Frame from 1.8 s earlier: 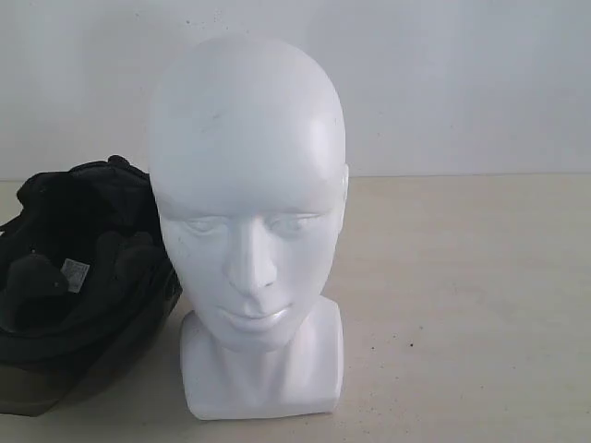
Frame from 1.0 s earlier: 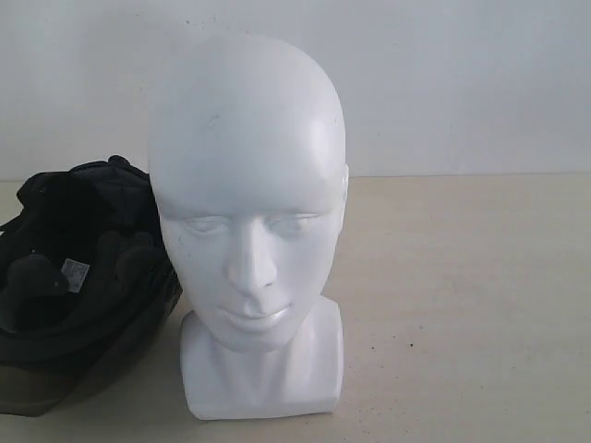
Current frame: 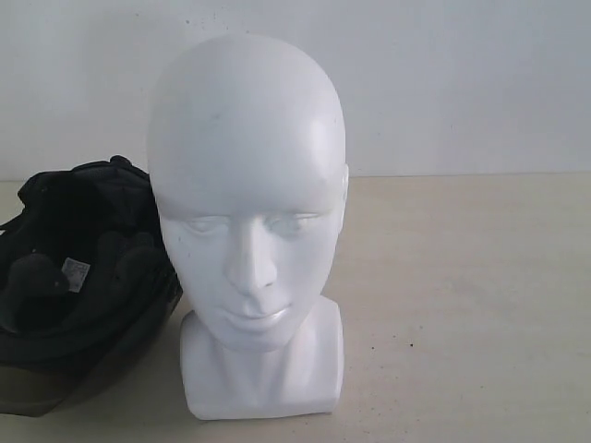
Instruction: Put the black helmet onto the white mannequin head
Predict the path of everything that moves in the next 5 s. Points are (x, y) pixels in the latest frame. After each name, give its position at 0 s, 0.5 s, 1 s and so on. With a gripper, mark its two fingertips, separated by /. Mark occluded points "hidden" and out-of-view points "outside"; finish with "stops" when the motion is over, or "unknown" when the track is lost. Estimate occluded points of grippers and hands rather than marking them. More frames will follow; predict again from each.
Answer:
black helmet with tinted visor: (76, 284) (76, 284) (76, 284) (76, 285) (75, 286) (74, 287) (73, 288) (72, 282) (69, 274) (67, 272) (60, 270)
left gripper: outside (35, 173)/(28, 195) (86, 205)/(72, 226) (136, 245)/(110, 271) (151, 260)/(121, 292) (161, 262)/(130, 301) (168, 267)/(142, 310) (171, 271)/(149, 314) (168, 269)/(148, 307) (166, 264)/(148, 293) (167, 263)/(155, 288)

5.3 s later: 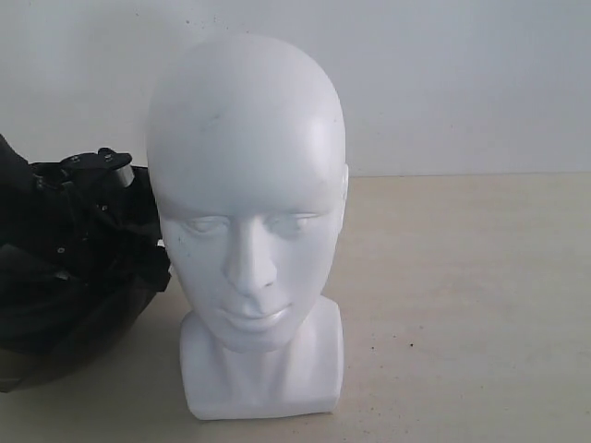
black helmet with tinted visor: (55, 268) (42, 264) (29, 261) (11, 190) (0, 83) hidden hidden hidden hidden (0, 0) (0, 0)
left gripper: (168, 263)/(161, 286) (140, 240)/(131, 266) (111, 217)/(101, 246) (85, 153)/(76, 177) (46, 44)/(41, 66) outside outside outside outside outside outside

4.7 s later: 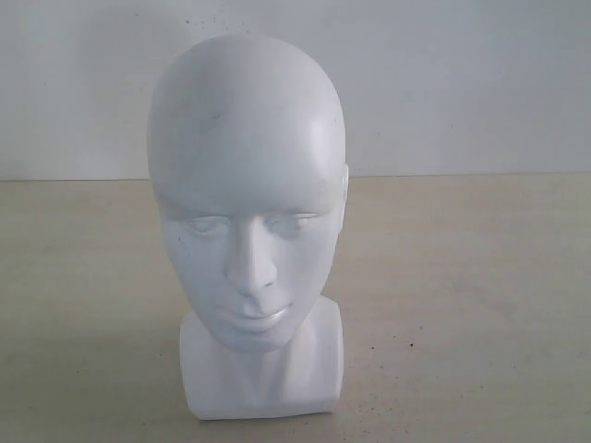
black helmet with tinted visor: hidden (0, 0) (139, 0) (320, 0) (372, 0) (368, 0) (377, 5) (377, 7) (361, 3) (342, 5) (316, 10)

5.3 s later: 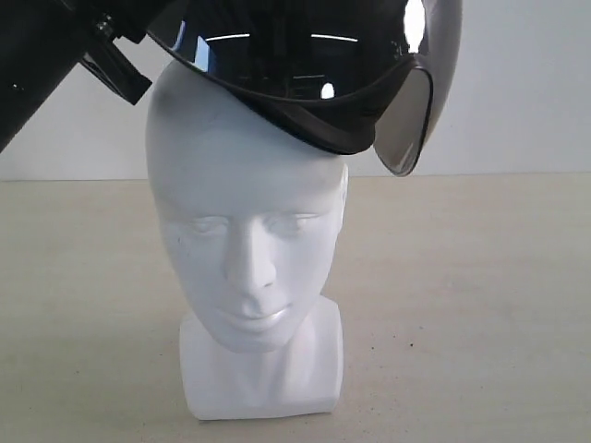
black helmet with tinted visor: (300, 11) (276, 26) (255, 43) (246, 53) (244, 59) (246, 68) (247, 78) (249, 108) (251, 144) (251, 147) (254, 153)
left gripper: (157, 0)/(175, 0) (108, 0)/(127, 11) (67, 0)/(88, 38) (56, 5)/(78, 55) (61, 16)/(82, 67) (72, 33)/(91, 84) (83, 50)/(100, 102) (94, 92)/(109, 143) (103, 139)/(115, 190) (104, 144)/(115, 195) (101, 160)/(111, 209)

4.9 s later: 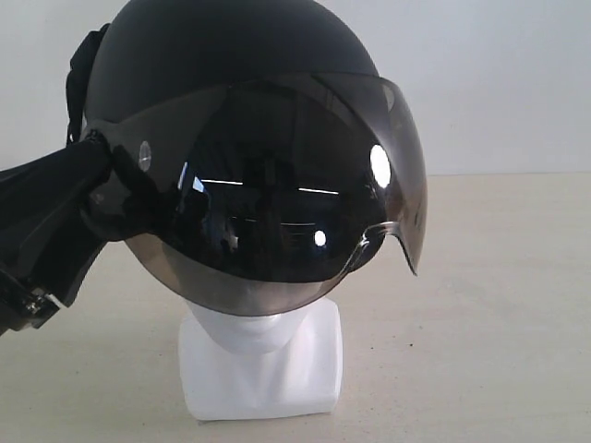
left gripper: (104, 148)/(115, 198) (76, 199)/(83, 246) (20, 213)/(33, 258) outside outside outside outside outside outside outside outside

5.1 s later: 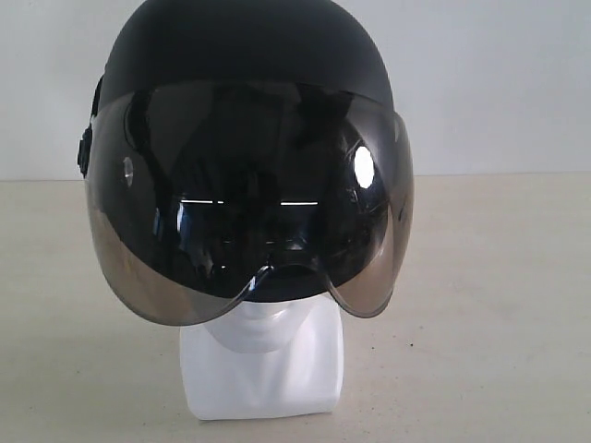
right gripper: outside outside outside outside (517, 0)/(526, 6) outside (231, 20)/(248, 33) (200, 61)/(221, 79) (174, 108)/(200, 128) (177, 181)/(211, 207) (192, 251)/(231, 281)

